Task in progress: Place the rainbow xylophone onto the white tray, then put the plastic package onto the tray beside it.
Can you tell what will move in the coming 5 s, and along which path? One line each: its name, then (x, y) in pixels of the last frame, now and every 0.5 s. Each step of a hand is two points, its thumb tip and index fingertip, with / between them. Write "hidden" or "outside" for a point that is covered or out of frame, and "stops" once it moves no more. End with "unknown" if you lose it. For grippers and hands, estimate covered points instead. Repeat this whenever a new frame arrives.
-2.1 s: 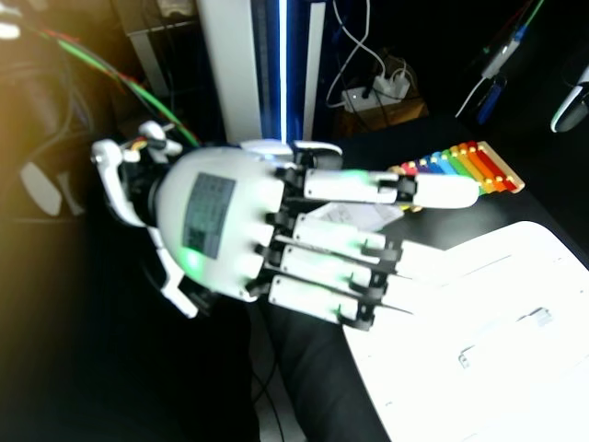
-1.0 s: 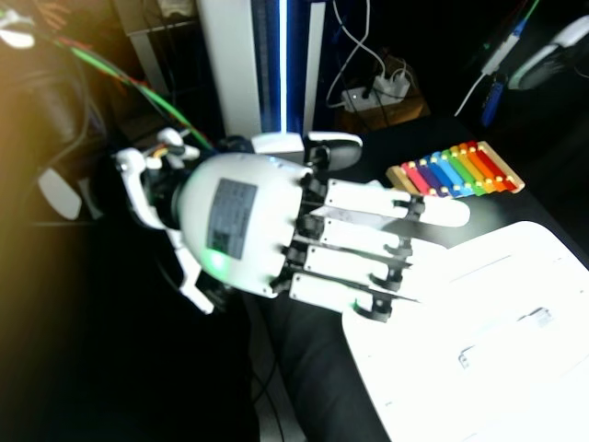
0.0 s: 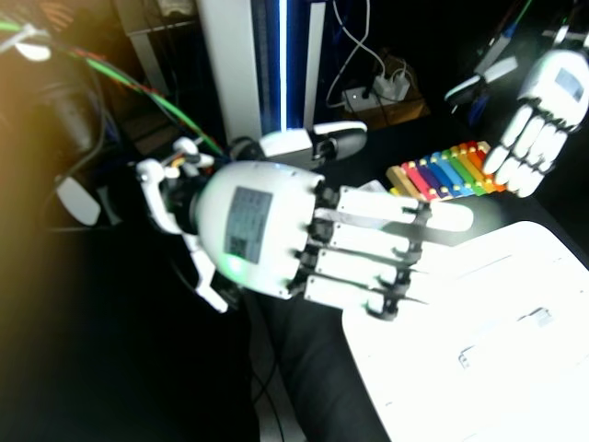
rainbow xylophone: (456, 174) (456, 174) (456, 174) (454, 172) (452, 171) (450, 169) (449, 170) (448, 170) (453, 172) (476, 173) (500, 173)
right robot hand: (447, 99)/(486, 171) (435, 106)/(466, 188) (431, 104)/(458, 193) (430, 116)/(460, 198) (429, 129)/(461, 203) (429, 141)/(462, 207) (429, 142)/(457, 205) (430, 142)/(451, 202) (434, 145)/(456, 204) (454, 146)/(483, 211) (475, 145)/(517, 211)

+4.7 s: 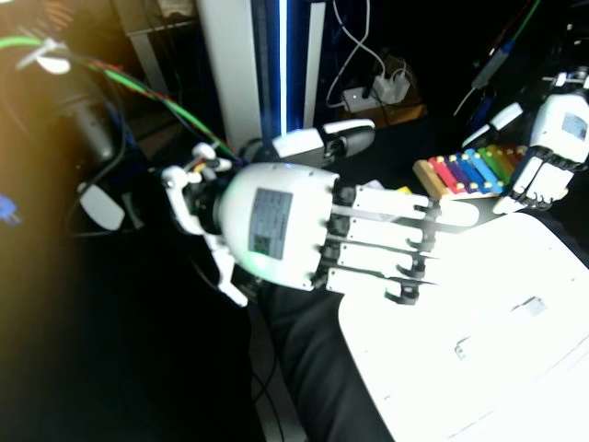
rainbow xylophone: (486, 173) (510, 172) (540, 209) (563, 243) (556, 263) (550, 284) (547, 296) (550, 296) stops
left robot hand: (373, 130)/(478, 214) (373, 130)/(480, 213) (375, 132)/(484, 214) (377, 135)/(488, 214) (382, 139)/(492, 212) (387, 143)/(496, 210) (388, 142)/(498, 205) (383, 134)/(497, 197) (378, 126)/(496, 188) (349, 107)/(470, 145) (327, 114)/(442, 143)
right robot hand: (463, 146)/(495, 212) (483, 145)/(531, 211) (506, 179)/(561, 249) (522, 211)/(584, 283) (515, 231)/(581, 303) (508, 251)/(579, 324) (501, 257)/(579, 330) (496, 243)/(583, 314) (492, 228)/(587, 298) (488, 189)/(587, 262) (493, 165)/(587, 244)

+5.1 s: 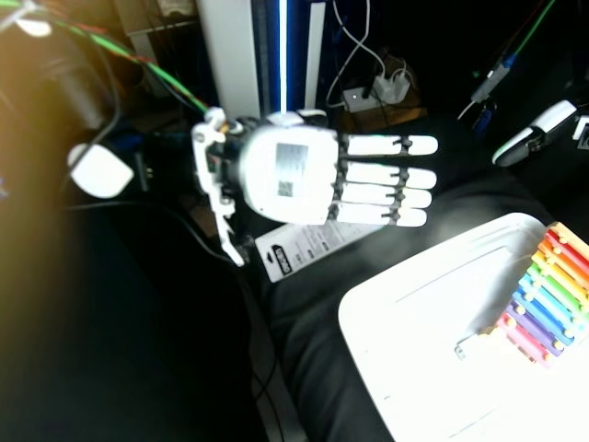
plastic package: (329, 230) (329, 230) (329, 230) (329, 230) (329, 230) (329, 230) (329, 232) (320, 231) (310, 229) (302, 225) (295, 225)
left robot hand: (324, 117)/(436, 145) (325, 126)/(431, 160) (328, 128)/(428, 167) (329, 136)/(426, 175) (328, 152)/(423, 183) (327, 167)/(420, 191) (329, 187)/(420, 198) (330, 194)/(408, 199) (331, 197)/(392, 197) (330, 199)/(381, 197) (327, 199)/(376, 198)
right robot hand: (494, 161)/(587, 241) (487, 157)/(587, 236) (485, 157)/(587, 232) (483, 157)/(587, 229) (481, 156)/(587, 226) (479, 155)/(585, 223) (478, 158)/(586, 224) stops

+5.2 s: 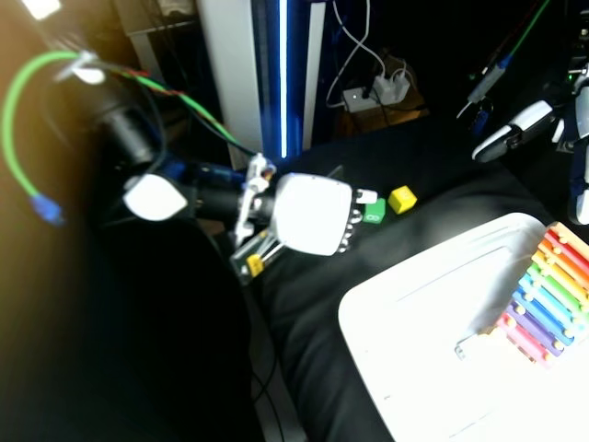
plastic package: (293, 227) (297, 238) (314, 256) (347, 284) (375, 314) (405, 315) (435, 316) (445, 313) (451, 310) (450, 308) (459, 317)
left robot hand: (326, 199)/(375, 198) (340, 199)/(398, 191) (365, 206)/(431, 194) (402, 227)/(470, 217) (433, 253)/(499, 247) (462, 262)/(531, 260) (492, 271)/(563, 273) (491, 271)/(559, 271) (490, 271)/(553, 270) (485, 265)/(548, 277) (476, 247)/(565, 283)
right robot hand: (474, 157)/(582, 223) (471, 157)/(579, 226) (467, 158)/(575, 230) (466, 161)/(572, 234) (467, 164)/(576, 236) (468, 162)/(576, 231) (469, 159)/(576, 227) (472, 157)/(578, 221) stops

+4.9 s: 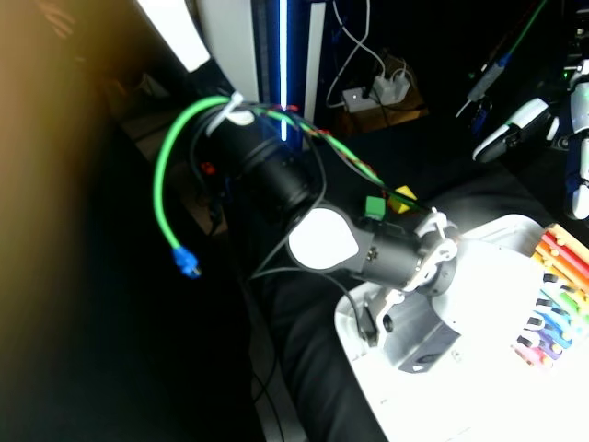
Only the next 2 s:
plastic package: (457, 316) (465, 324) stops
left robot hand: (479, 252)/(561, 285) (467, 227)/(580, 275) (456, 185)/(587, 240) (445, 112)/(587, 137) (433, 23)/(587, 0)
right robot hand: (474, 157)/(579, 218) (472, 159)/(574, 222) (479, 149)/(582, 213) (489, 125)/(587, 188) (497, 97)/(587, 157)

